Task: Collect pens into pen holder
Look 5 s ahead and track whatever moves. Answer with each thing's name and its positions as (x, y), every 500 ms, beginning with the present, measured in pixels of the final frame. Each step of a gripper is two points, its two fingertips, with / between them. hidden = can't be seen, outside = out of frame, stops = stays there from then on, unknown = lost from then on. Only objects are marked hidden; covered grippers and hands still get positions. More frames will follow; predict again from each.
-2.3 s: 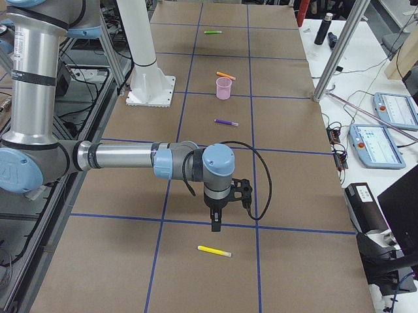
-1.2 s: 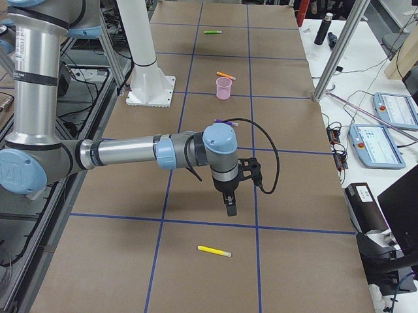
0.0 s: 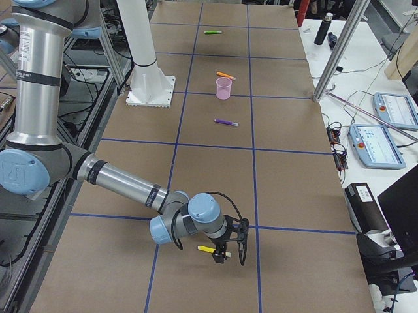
yellow pen: (214, 251) (214, 251) (214, 251) (214, 251) (214, 251) (214, 251) (227, 233) (243, 196) (251, 153) (245, 120) (239, 87)
robot's right gripper: (229, 233)/(225, 257) (229, 233)/(226, 253) (225, 241)/(222, 255) (225, 246)/(222, 257) (228, 248)/(226, 257) (228, 250)/(227, 256) (235, 241)/(234, 244) (261, 194)/(262, 197) (266, 136)/(268, 139) (260, 94)/(261, 97) (247, 69)/(248, 71)

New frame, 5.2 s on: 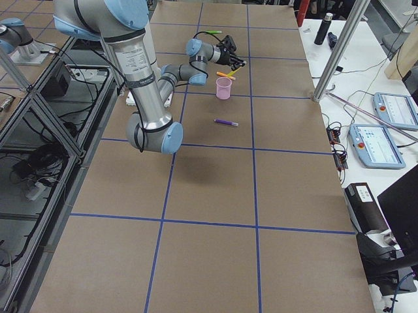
yellow pen: (236, 70) (230, 79) (225, 87) (225, 87) (225, 87) hidden hidden hidden hidden hidden hidden
robot's left gripper: outside outside outside outside outside/(241, 2) (231, 11)/(229, 15) (222, 22)/(221, 28) (219, 27)/(219, 33) (218, 30)/(218, 33) (218, 31)/(217, 35) (218, 33)/(217, 36)
robot's right gripper: (243, 63)/(244, 65) (235, 66)/(236, 68) (232, 64)/(234, 70) (237, 63)/(240, 76) (248, 75)/(250, 88) (260, 86)/(264, 100) (263, 97)/(269, 112) (262, 102)/(268, 116) stops

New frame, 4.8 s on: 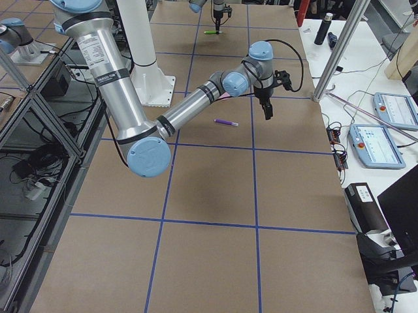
green pen: (213, 32) (215, 32) (217, 32) (222, 41) (228, 50) (230, 59) (228, 68) hidden hidden hidden hidden
robot's left gripper: (217, 33)/(217, 36) (218, 34)/(217, 35) (222, 34)/(222, 35) (237, 38)/(237, 39) (243, 44)/(241, 44) (232, 60)/(230, 60) (232, 68)/(230, 68) (234, 70)/(232, 70) (236, 69)/(228, 70) (238, 65)/(229, 68) (241, 50)/(233, 55)

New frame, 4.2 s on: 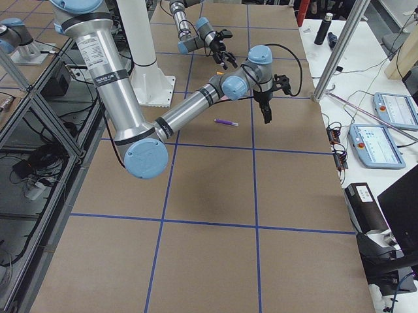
purple pen: (226, 122) (226, 122) (226, 122) (226, 122) (226, 122) (226, 122) (226, 122) (227, 121) (231, 114) (238, 98) (245, 83)
robot's left gripper: (236, 68)/(227, 70) (238, 62)/(230, 66) (242, 40)/(236, 45) (246, 21)/(240, 27) (247, 17)/(241, 23) (248, 17)/(241, 23) (248, 17)/(241, 23) (248, 17)/(241, 23) (248, 17)/(241, 23) stops
robot's right gripper: (262, 108)/(267, 122) (262, 107)/(265, 122) (257, 108)/(257, 122) (244, 110)/(241, 122) (233, 115)/(231, 126) (234, 120)/(232, 129) (233, 124)/(232, 127) (233, 123)/(232, 125) (236, 118)/(236, 120) (249, 95)/(248, 98) (250, 78)/(249, 80)

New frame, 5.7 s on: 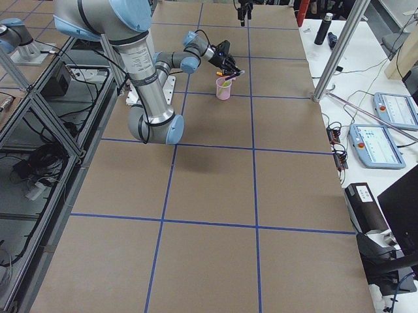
purple pen: (234, 76) (230, 81) (225, 87) (224, 87) (224, 87) hidden hidden hidden hidden hidden hidden
orange pen: (226, 76) (226, 76) (226, 76) hidden hidden hidden hidden hidden (226, 75) (228, 70) (230, 64)
robot's left gripper: (249, 21)/(243, 27) (249, 22)/(243, 28) (245, 28)/(238, 34) (239, 45)/(233, 51) (237, 61)/(232, 67) (234, 68)/(229, 75) (231, 76)/(228, 80) (231, 78)/(228, 80) (231, 78)/(228, 81) (230, 78)/(229, 80) (234, 73)/(233, 74)
robot's right gripper: (240, 73)/(239, 75) (236, 73)/(235, 78) (237, 71)/(235, 82) (249, 78)/(248, 91) (258, 92)/(259, 106) (261, 105)/(265, 120) (261, 109)/(265, 124) stops

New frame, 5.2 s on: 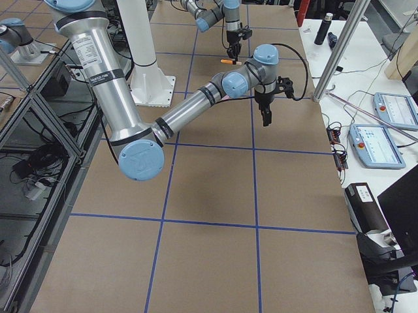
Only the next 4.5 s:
orange pen: (231, 62) (234, 63) (236, 64) hidden hidden hidden (225, 85) stops
robot's left gripper: (236, 65)/(234, 66) (239, 60)/(237, 61) (239, 68)/(237, 68) (236, 73)/(234, 74) (237, 73)/(229, 74) (239, 67)/(231, 69) (241, 44)/(234, 49) (244, 17)/(237, 23) outside/(235, 1) outside
robot's right gripper: (261, 110)/(266, 125) (262, 112)/(267, 127) (263, 115)/(268, 131) (264, 115)/(268, 131) (264, 115)/(269, 131) (269, 125)/(274, 142) (260, 166)/(267, 186) (229, 204)/(233, 227) (220, 212)/(222, 236) (220, 213)/(222, 237)

